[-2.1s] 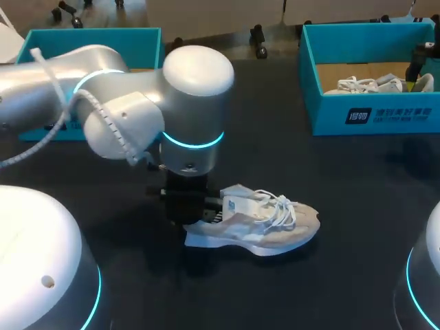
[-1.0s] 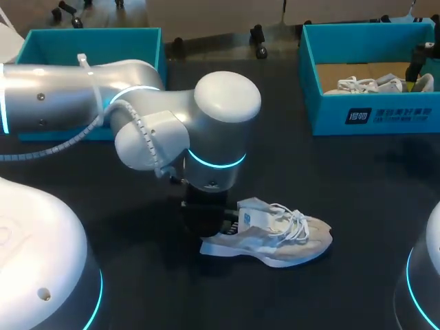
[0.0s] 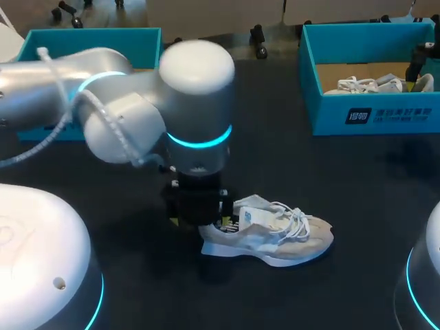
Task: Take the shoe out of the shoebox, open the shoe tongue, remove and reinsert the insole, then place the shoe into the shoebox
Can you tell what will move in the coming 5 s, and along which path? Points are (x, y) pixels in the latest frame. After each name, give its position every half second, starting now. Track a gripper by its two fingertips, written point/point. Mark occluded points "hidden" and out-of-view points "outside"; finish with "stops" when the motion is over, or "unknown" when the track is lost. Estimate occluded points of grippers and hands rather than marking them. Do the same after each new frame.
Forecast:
robot's left gripper: (220, 219)/(179, 221) (198, 204)/(155, 218) (179, 206)/(139, 227) (172, 197)/(137, 225) (160, 193)/(137, 226) (145, 194)/(134, 226) (142, 203)/(137, 235) (140, 209)/(131, 241) (141, 213)/(132, 244) (144, 215)/(136, 246) (157, 216)/(151, 248)

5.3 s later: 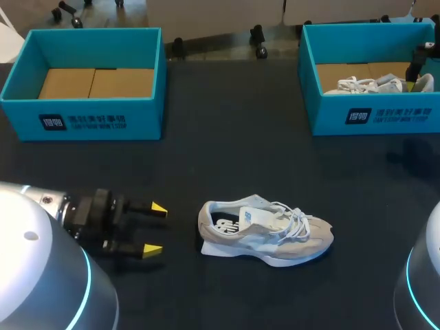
robot's left gripper: (166, 216)/(161, 248) (167, 216)/(163, 247) (177, 210)/(174, 242) (188, 210)/(186, 241) (198, 212)/(196, 243) (203, 212)/(201, 243) (209, 212)/(207, 243) (212, 212)/(211, 244) (215, 211)/(215, 243) (217, 214)/(216, 245) (220, 214)/(220, 246)

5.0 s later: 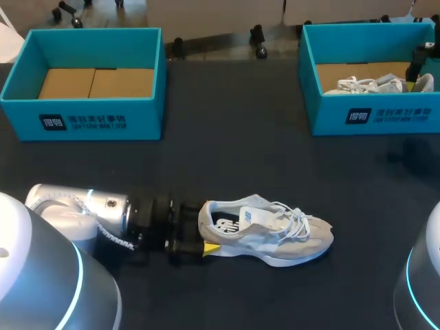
robot's right gripper: (411, 91)/outside (411, 91)/outside (411, 91)/outside (410, 90)/outside (369, 100)/(409, 107) (362, 109)/(404, 118) (322, 120)/(362, 127) (272, 144)/(312, 148) (264, 164)/(305, 169) (257, 175)/(298, 179) (242, 190)/(283, 192)

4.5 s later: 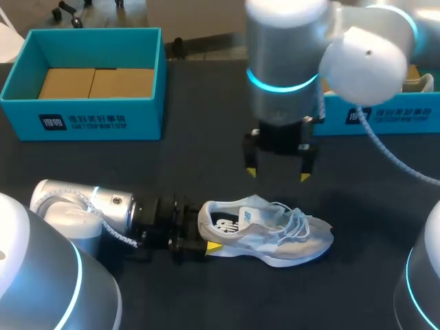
robot's right gripper: (257, 175)/(298, 179) (242, 190)/(283, 192) (231, 209)/(272, 209) (224, 219)/(264, 216) (227, 224)/(265, 217) (238, 226)/(275, 215) (242, 223)/(278, 212) (243, 227)/(279, 216) (248, 224)/(285, 213) (264, 219)/(282, 216) (270, 217)/(272, 217)

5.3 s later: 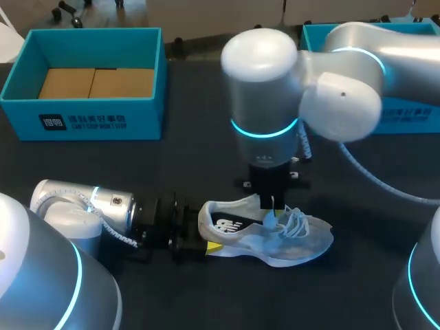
robot's right gripper: (273, 214)/(275, 214) (292, 215)/(294, 216) (308, 219)/(310, 220) (314, 220)/(315, 221) (310, 220)/(321, 225) (310, 215)/(328, 222) (297, 195)/(306, 197) (276, 190)/(276, 190) (260, 192)/(260, 192) (245, 197)/(245, 197) (227, 198)/(227, 198)

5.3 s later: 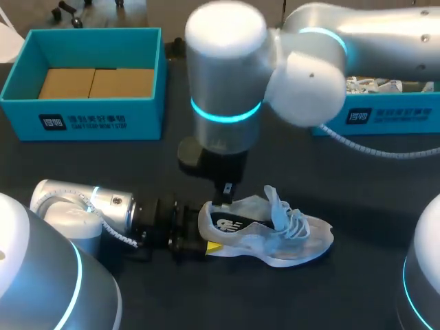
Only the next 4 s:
robot's right gripper: (227, 205)/(227, 205) (230, 218)/(230, 218) (236, 219)/(236, 219) (244, 227)/(244, 227) (256, 228)/(256, 228) (259, 232)/(261, 220) (253, 240)/(256, 227) (248, 248)/(250, 240) (246, 247)/(247, 245)

